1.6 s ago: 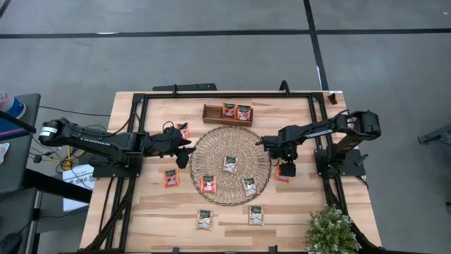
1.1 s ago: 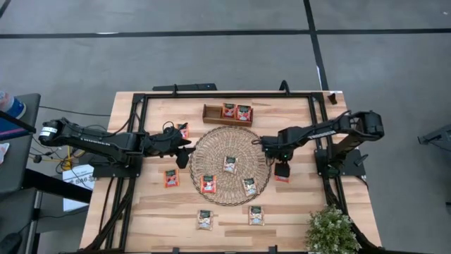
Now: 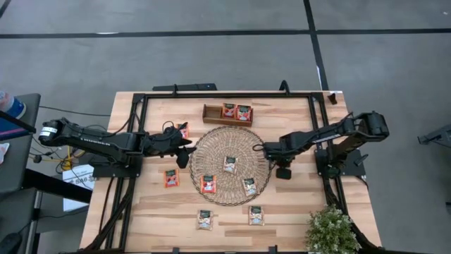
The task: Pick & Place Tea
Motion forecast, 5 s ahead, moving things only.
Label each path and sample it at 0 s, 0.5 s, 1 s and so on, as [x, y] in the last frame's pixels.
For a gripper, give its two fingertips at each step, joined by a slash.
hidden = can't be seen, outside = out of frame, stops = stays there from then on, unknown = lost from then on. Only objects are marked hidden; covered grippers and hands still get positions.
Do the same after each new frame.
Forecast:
orange tea packet: [283, 169] hidden hidden hidden hidden hidden hidden hidden hidden hidden [228, 111]
robot's right gripper: [280, 163]/[280, 163] [281, 161]/[281, 161] [258, 130]/[258, 130] [234, 101]/[234, 101] [225, 99]/[225, 99] [227, 102]/[227, 102] [225, 104]/[225, 104] [226, 103]/[226, 103] [225, 106]/[225, 103] [229, 101]/[229, 97] [248, 104]/[249, 100]

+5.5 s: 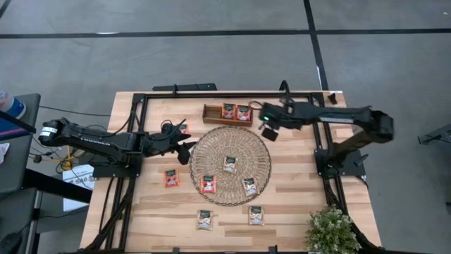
robot's left gripper: [192, 135]/[197, 142] [191, 131]/[196, 138] [187, 122]/[192, 128] [180, 120]/[182, 128] [183, 119]/[185, 126] [184, 122]/[185, 129] [185, 119]/[187, 126] [181, 114]/[183, 120] [182, 117]/[184, 124] [180, 122]/[181, 127] [182, 121]/[182, 122]
robot's right gripper: [269, 118]/[271, 114] [278, 132]/[280, 129] [278, 135]/[280, 132] stops

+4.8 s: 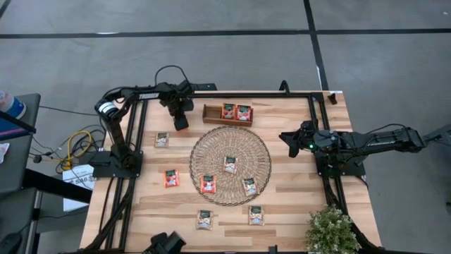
robot's left gripper: [180, 124]/[181, 126] [182, 115]/[182, 115] [189, 104]/[189, 104] [213, 98]/[213, 98] [227, 102]/[227, 102] [232, 107]/[232, 107] [230, 105]/[230, 105] [230, 106]/[230, 106] [231, 108]/[231, 108] [232, 108]/[232, 109] [229, 97]/[228, 104]

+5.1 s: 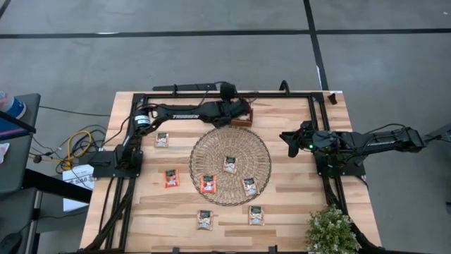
robot's left gripper: [229, 93]/[228, 99] [215, 127]/[216, 134] [214, 152]/[214, 159] [210, 163]/[210, 170] [210, 173]/[210, 180] [210, 170]/[210, 177] [210, 173]/[210, 178] [208, 176]/[208, 180] [209, 177]/[209, 179] [209, 176]/[209, 176] [217, 155]/[217, 155]

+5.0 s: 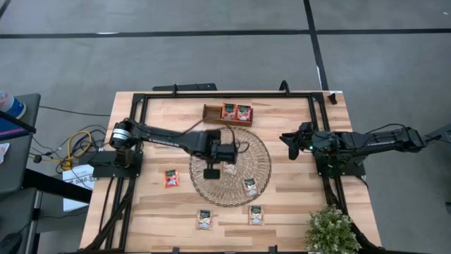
robot's left gripper: [217, 155]/[217, 155] [223, 120]/[223, 120] [229, 105]/[229, 105] [228, 103]/[228, 103] [229, 106]/[229, 106] [228, 108]/[228, 108] [230, 106]/[230, 106] [230, 106]/[230, 106] [230, 106]/[230, 106] [231, 106]/[231, 109] [217, 106]/[218, 111]

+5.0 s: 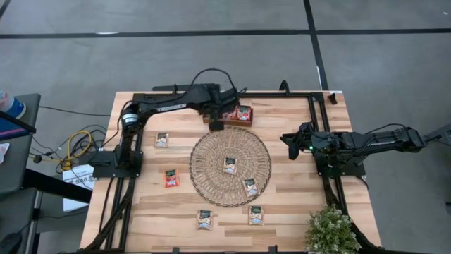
robot's left gripper: [217, 106]/[218, 111] [197, 142]/[198, 147] [175, 165]/[176, 169] [169, 167]/[170, 171] [171, 168]/[171, 173] [170, 170]/[171, 174] [171, 175]/[171, 178] [170, 177]/[170, 177] [169, 170]/[169, 170] [187, 147]/[187, 147] [214, 123]/[214, 123]

